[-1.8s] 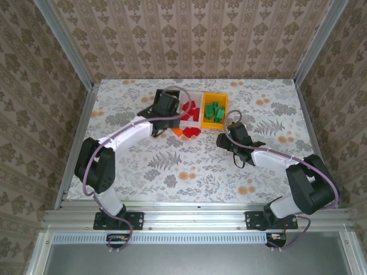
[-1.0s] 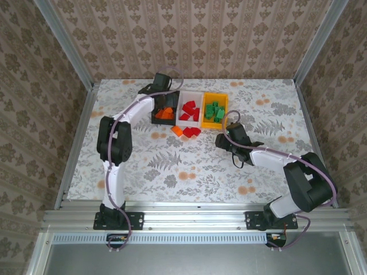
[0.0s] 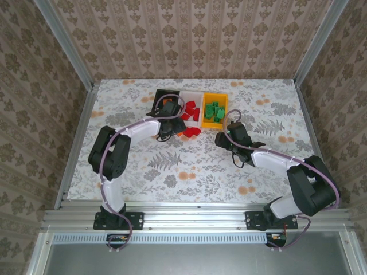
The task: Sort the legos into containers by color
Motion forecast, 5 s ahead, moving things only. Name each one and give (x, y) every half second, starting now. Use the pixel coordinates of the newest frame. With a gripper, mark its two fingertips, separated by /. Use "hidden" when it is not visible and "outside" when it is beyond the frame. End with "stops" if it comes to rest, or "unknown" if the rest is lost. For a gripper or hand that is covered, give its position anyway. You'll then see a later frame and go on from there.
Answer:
orange lego brick: (177, 131) hidden hidden (175, 131) hidden hidden hidden hidden hidden (168, 104) (168, 104)
robot's left gripper: (168, 134)/(181, 128) (170, 135)/(182, 130) (168, 137)/(178, 133) (164, 137)/(177, 134) (168, 134)/(178, 134) (170, 134)/(175, 135) (170, 135)/(175, 136) (163, 107)/(168, 107) (160, 101)/(171, 101) (176, 117)/(191, 121) (183, 131)/(196, 137)

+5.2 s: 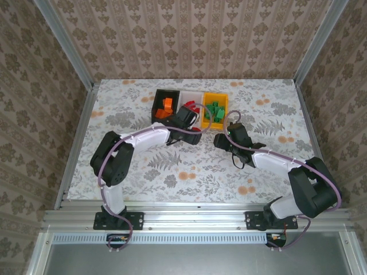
robot's left gripper: (184, 131)/(197, 137) (182, 131)/(194, 136) (185, 132)/(193, 137) (185, 133)/(191, 137) (189, 103)/(196, 107) (182, 103)/(196, 109) (184, 122)/(199, 126) (187, 130)/(200, 136) (190, 129)/(201, 135) (193, 131)/(200, 135) (191, 114)/(198, 117)

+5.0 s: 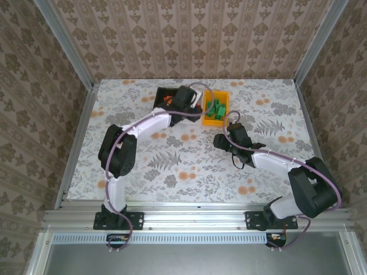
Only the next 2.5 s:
robot's left gripper: (190, 109)/(198, 112) (186, 101)/(197, 104) (178, 93)/(197, 102) (140, 123)/(162, 130) (102, 141)/(123, 138) (107, 130)/(127, 128)
robot's right gripper: (217, 139)/(229, 142) (218, 139)/(230, 142) (219, 138)/(233, 141) (219, 125)/(240, 124) (253, 127)/(274, 131) (252, 131)/(272, 133)

